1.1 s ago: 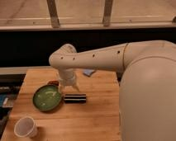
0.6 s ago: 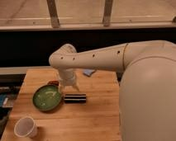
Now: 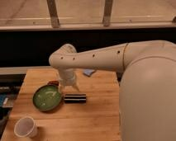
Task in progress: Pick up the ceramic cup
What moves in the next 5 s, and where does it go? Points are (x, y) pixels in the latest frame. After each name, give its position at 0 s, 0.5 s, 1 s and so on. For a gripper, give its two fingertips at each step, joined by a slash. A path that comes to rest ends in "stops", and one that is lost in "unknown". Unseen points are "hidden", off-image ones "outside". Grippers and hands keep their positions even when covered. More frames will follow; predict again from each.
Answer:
translucent white cup: (26, 127) (26, 127) (26, 127) (26, 127) (26, 127) (26, 127) (26, 127) (26, 127) (26, 127) (26, 125) (28, 119)
robot's right gripper: (62, 93)/(79, 91) (62, 93)/(79, 91) (62, 93)/(79, 91) (55, 96)/(73, 92) (31, 108)/(50, 99) (26, 111)/(46, 100) (18, 119)/(39, 106) (17, 126)/(38, 114) (24, 131)/(44, 120) (30, 131)/(38, 126) (31, 127)/(33, 126)

